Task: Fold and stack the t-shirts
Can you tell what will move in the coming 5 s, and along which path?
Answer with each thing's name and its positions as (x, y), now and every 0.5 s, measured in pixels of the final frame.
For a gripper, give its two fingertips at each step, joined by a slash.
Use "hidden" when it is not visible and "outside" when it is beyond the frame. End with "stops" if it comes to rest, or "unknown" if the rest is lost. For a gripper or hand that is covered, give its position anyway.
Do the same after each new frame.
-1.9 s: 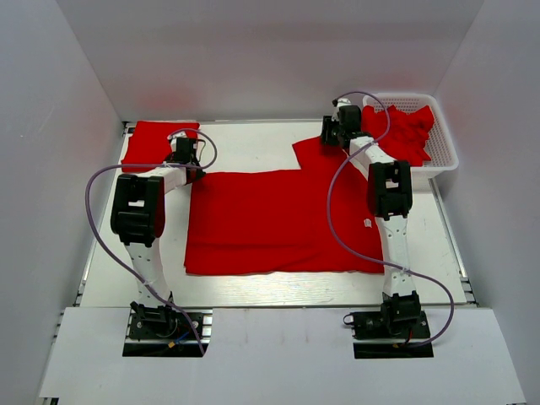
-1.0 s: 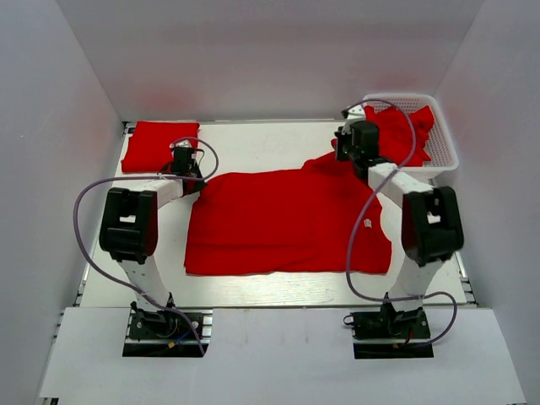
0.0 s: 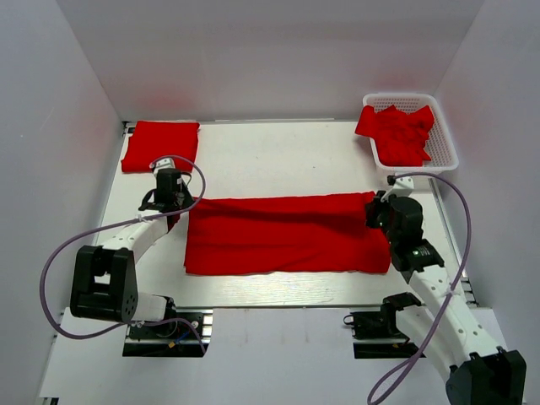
red t-shirt: (287, 235) (287, 235) (287, 235) (287, 235) (280, 221) (277, 222) (273, 224) (273, 223) (274, 215) (274, 207) (275, 198)
robot's left gripper: (189, 199)/(189, 199) (185, 207)/(188, 206) (165, 216)/(188, 200) (201, 215)/(223, 205) (212, 230)/(235, 223) (243, 281)/(264, 278) (252, 253)/(275, 257) (209, 223)/(238, 218) (197, 227)/(224, 221) (202, 208)/(229, 202) (215, 240)/(241, 237)
robot's right gripper: (367, 204)/(367, 204) (361, 235)/(363, 235) (350, 232)/(373, 241) (332, 230)/(354, 238) (318, 196)/(338, 205) (281, 155)/(297, 159) (273, 157)/(292, 157) (275, 191)/(298, 188) (267, 176)/(289, 175) (269, 172)/(290, 169) (292, 198)/(314, 194)

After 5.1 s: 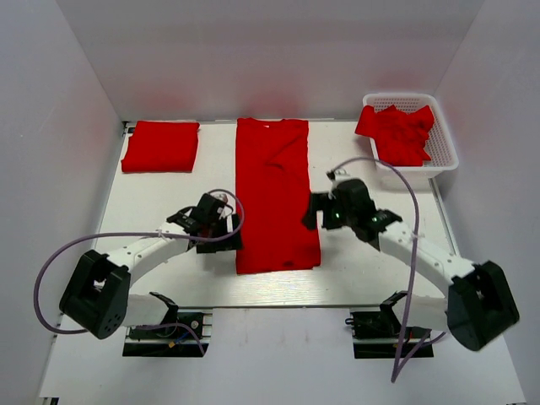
red t-shirt: (275, 197) (275, 197) (275, 197) (276, 203) (276, 195) (275, 182) (274, 176) stops
robot's left gripper: (217, 250)/(242, 248) (231, 264)/(254, 264) (248, 268)/(248, 268) (242, 278)/(242, 278) (252, 247)/(252, 247) (249, 213)/(249, 213) (246, 188)/(246, 188) (246, 185)/(246, 185) (230, 163)/(251, 157) (218, 175)/(240, 170) (220, 215)/(243, 212)
robot's right gripper: (301, 219)/(324, 217) (305, 257)/(326, 258) (313, 264)/(313, 264) (315, 271)/(315, 271) (311, 250)/(311, 250) (310, 214)/(310, 214) (308, 185)/(308, 185) (306, 180)/(306, 180) (290, 150)/(310, 152) (301, 163)/(322, 165) (306, 214)/(325, 216)

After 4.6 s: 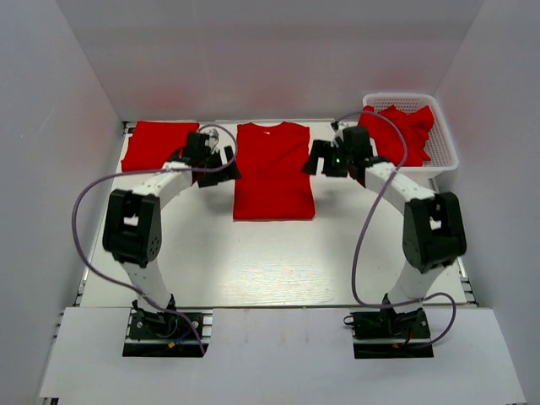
red t-shirt: (273, 173) (273, 173) (273, 173) (272, 180) (270, 197) (270, 203) (268, 195) (266, 193) stops
robot's left gripper: (218, 182)/(240, 177) (221, 216)/(245, 213) (232, 214)/(247, 213) (241, 216)/(241, 216) (239, 238)/(239, 238) (238, 221)/(238, 221) (226, 185)/(226, 185) (227, 174)/(227, 174) (229, 169)/(229, 169) (206, 153)/(229, 146) (223, 162)/(245, 160)
robot's right gripper: (303, 169)/(323, 171) (305, 214)/(324, 216) (300, 211)/(315, 213) (306, 221)/(306, 221) (316, 239)/(316, 239) (320, 225)/(320, 225) (312, 185)/(312, 185) (309, 172)/(309, 172) (305, 166)/(305, 166) (297, 144)/(315, 147) (302, 163)/(321, 164)

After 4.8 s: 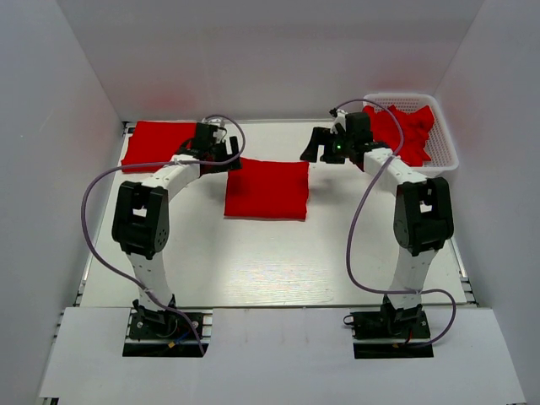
red t-shirt: (267, 189) (267, 190) (266, 189) (265, 185) (264, 186) (259, 185) (257, 184) (257, 184) (257, 184) (259, 183) (250, 178)
robot's left gripper: (217, 168)/(240, 165) (227, 165)/(245, 164) (238, 164)/(238, 164) (234, 159)/(234, 159) (228, 164)/(228, 164) (216, 169)/(239, 166) (206, 159)/(231, 156) (205, 177)/(229, 173) (215, 183)/(237, 180) (233, 179)/(233, 179) (228, 163)/(228, 163)
robot's right gripper: (301, 157)/(320, 158) (300, 163)/(318, 165) (301, 164)/(302, 164) (299, 157)/(299, 157) (297, 158)/(297, 158) (289, 156)/(302, 159) (294, 145)/(311, 146) (307, 164)/(326, 163) (313, 170)/(334, 169) (316, 173)/(337, 171) (323, 173)/(345, 171)

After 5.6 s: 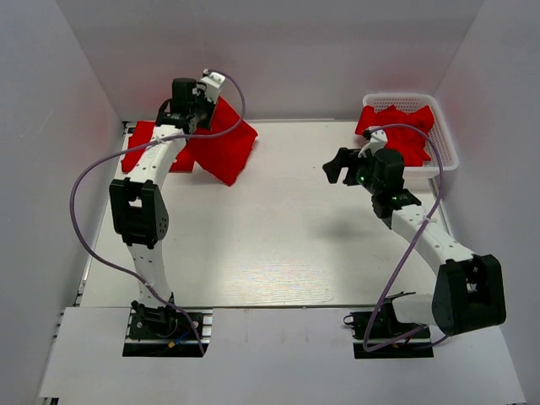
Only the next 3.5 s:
red t-shirt: (219, 142) (197, 125) (181, 122) (175, 124) (172, 136) (166, 139) stops
robot's left gripper: (210, 116)/(210, 116) (194, 103)/(194, 103) (172, 95)/(172, 95) (159, 96)/(159, 96) (144, 121)/(144, 121) (117, 120)/(142, 121) (148, 109)/(175, 109) (217, 209)/(243, 211)
robot's right gripper: (324, 165)/(347, 163) (322, 157)/(345, 156) (318, 155)/(339, 155) (314, 152)/(335, 152) (309, 151)/(329, 152) (304, 154)/(324, 155) (315, 160)/(337, 160) (322, 210)/(345, 211)

